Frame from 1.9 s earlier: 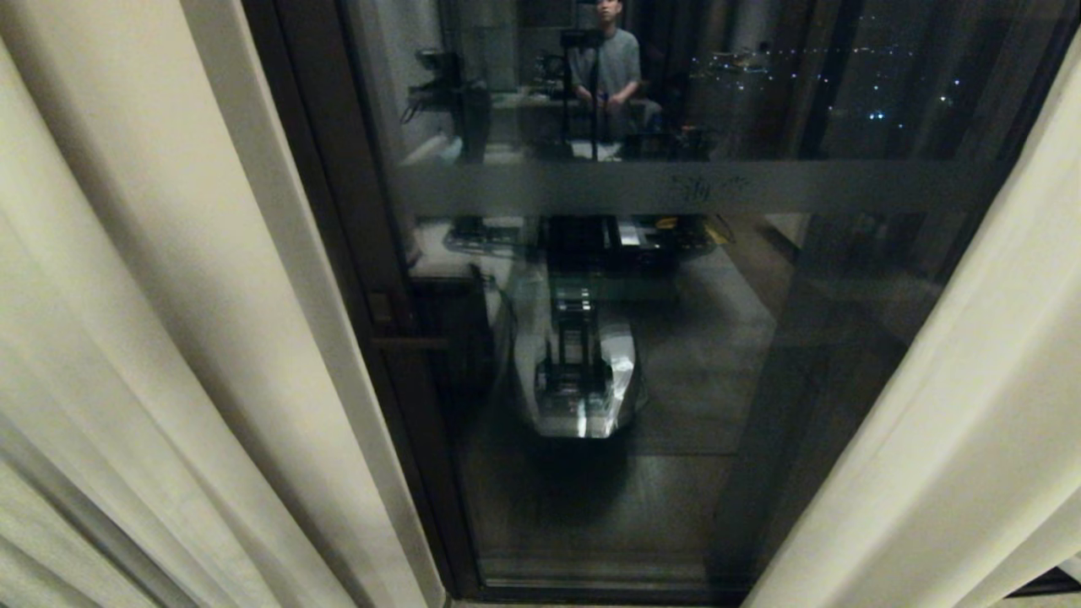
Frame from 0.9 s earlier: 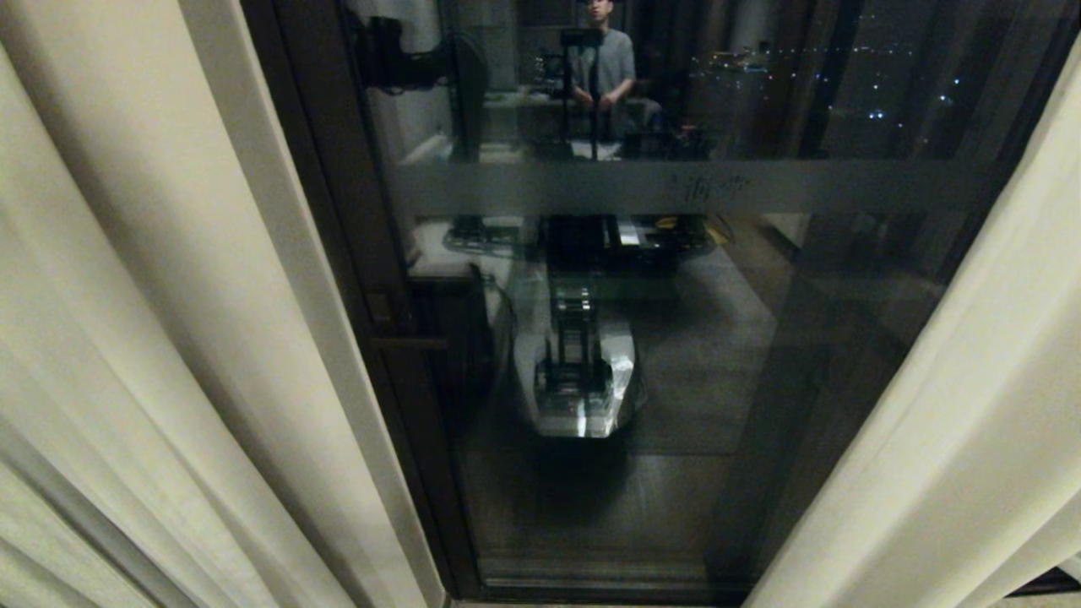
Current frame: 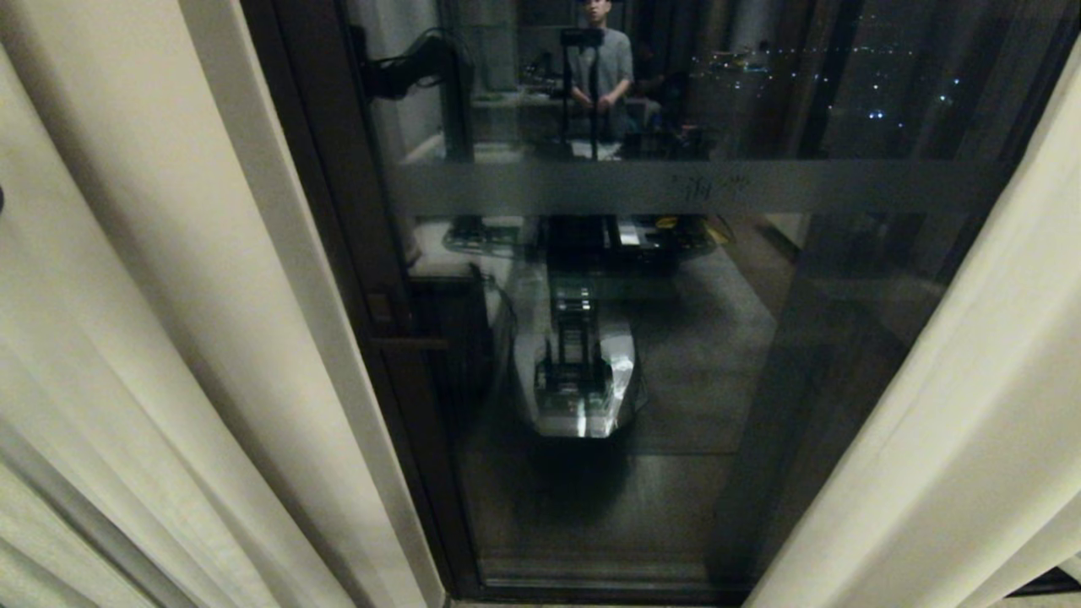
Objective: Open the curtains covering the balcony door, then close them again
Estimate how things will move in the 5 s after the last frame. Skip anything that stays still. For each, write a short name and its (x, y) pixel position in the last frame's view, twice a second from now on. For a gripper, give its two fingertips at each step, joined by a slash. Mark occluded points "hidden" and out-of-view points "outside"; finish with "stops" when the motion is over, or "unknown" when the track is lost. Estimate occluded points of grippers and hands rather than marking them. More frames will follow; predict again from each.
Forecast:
white sheer curtain: (118, 414) (123, 403) (126, 398) (129, 395) (133, 390) (139, 379) (145, 369) (155, 355) (174, 334) stops
left gripper: outside outside outside outside outside outside outside (115, 25)/(116, 35) (157, 22)/(159, 34) (163, 33)/(165, 43) (198, 57)/(200, 69)

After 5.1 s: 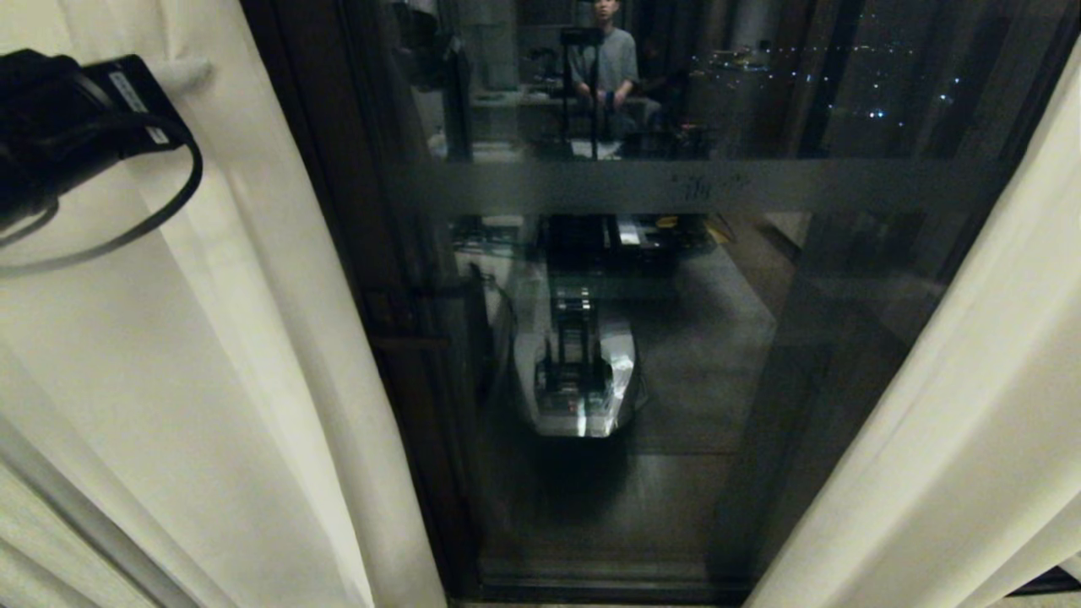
white sheer curtain: (970, 426) (968, 422) (946, 361) (913, 335) (877, 314) (836, 305) (795, 296) (758, 289) (726, 283) (710, 285) (692, 281)
left gripper: (208, 64)/(209, 76) (210, 72)/(211, 82) (211, 66)/(213, 78) (227, 63)/(229, 75) (247, 61)/(250, 74) (250, 66)/(253, 79) (253, 71)/(256, 83) (256, 75)/(260, 86) (259, 76)/(263, 88) stops

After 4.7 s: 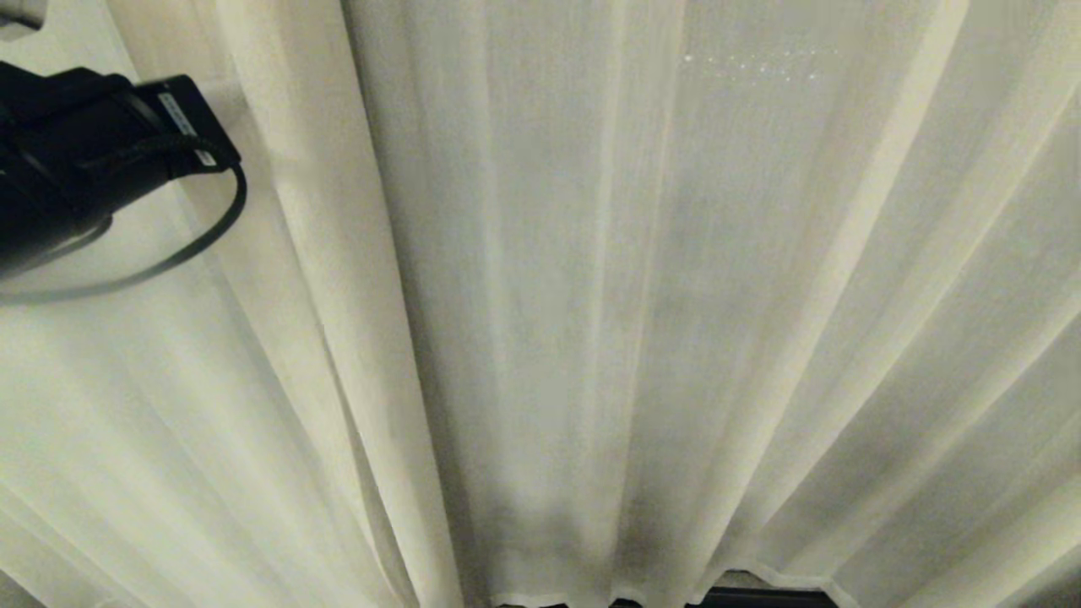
white sheer curtain: (179, 334) (178, 335) (177, 336) (177, 337) (173, 340) (165, 349) (151, 361) (151, 346) (151, 342) stops
white sheer curtain: (696, 282) (690, 281) (681, 280) (673, 279) (675, 280) (677, 281) (667, 277) (677, 285) (681, 287) (684, 287) (692, 287)
left gripper: (265, 78)/(269, 89) (266, 79)/(270, 91) (267, 79)/(270, 91) (265, 79)/(268, 91) (259, 82)/(264, 96) (236, 94)/(245, 115) (181, 121)/(194, 145) (94, 208)/(102, 222) outside outside outside

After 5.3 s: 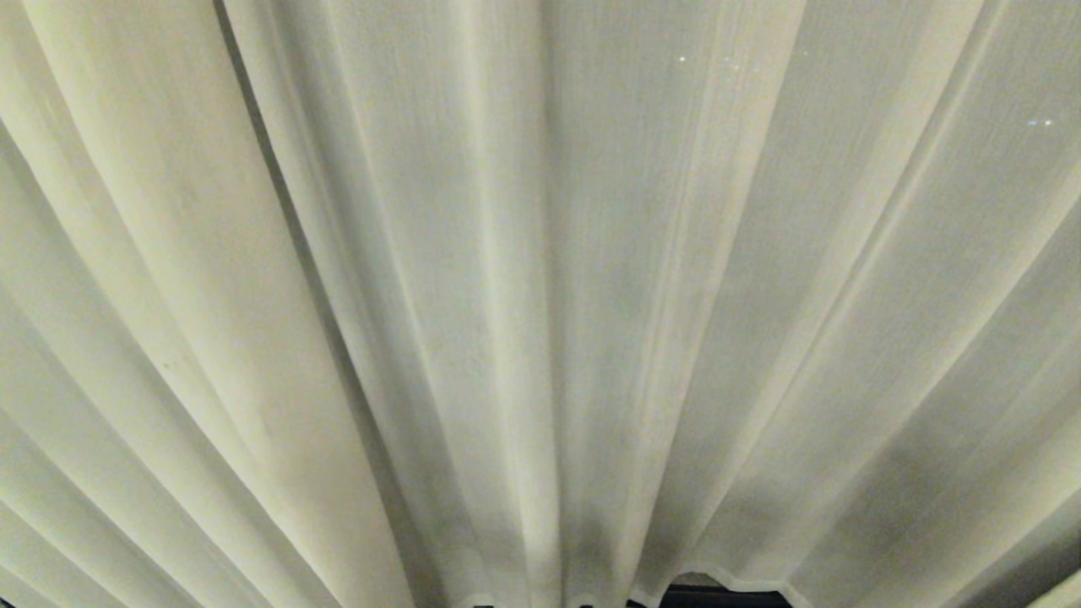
white sheer curtain: (160, 336) (162, 336) (161, 336) (159, 337) (159, 338) (159, 338) (156, 338) (130, 363) (108, 405) (92, 472) (89, 484)
white sheer curtain: (696, 287) (697, 287) (696, 287) (693, 287) (692, 287) (692, 287) (688, 287) (652, 283) (605, 277) (567, 274) (559, 274)
thick beige curtain: (1066, 595) (1066, 595) (1066, 595) (1066, 595) (1066, 595) (1066, 595) (1066, 595) (1048, 580) (1030, 561) (1013, 535) (1009, 530)

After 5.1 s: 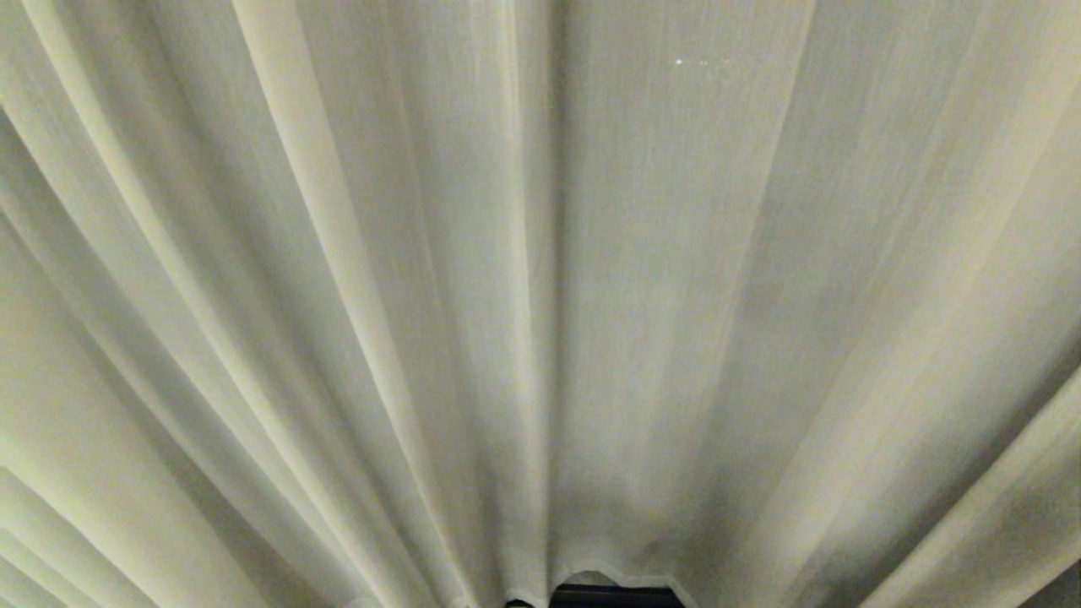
thick beige curtain: (1008, 529) (1008, 529) (1008, 529) (1008, 529) (1008, 529) (1008, 529) (1008, 529) (1002, 514) (994, 501) (996, 499) (997, 468)

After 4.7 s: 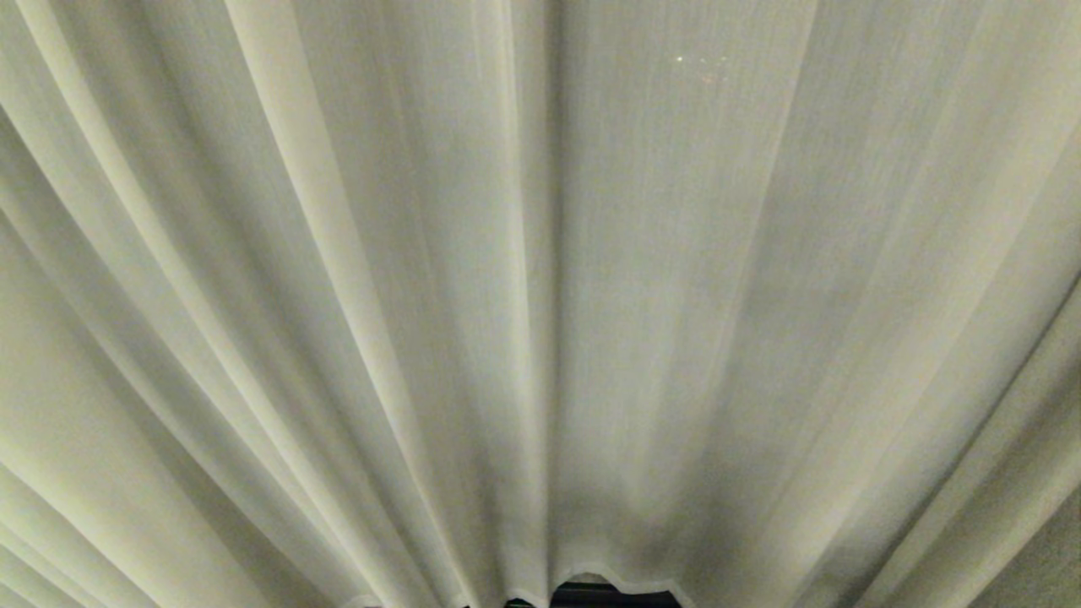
thick beige curtain: (1005, 500) (991, 440) (958, 395) (924, 351) (904, 335) (880, 323) (850, 317) (858, 323) (910, 330) (927, 335) (915, 331)
right gripper: outside outside outside (980, 3)/(991, 0) (891, 3)/(903, 0) (769, 5)/(780, 1) (692, 12)/(704, 7) (740, 29)/(785, 21) (842, 40)/(912, 28) (895, 49)/(980, 39) (911, 199)/(1011, 193)

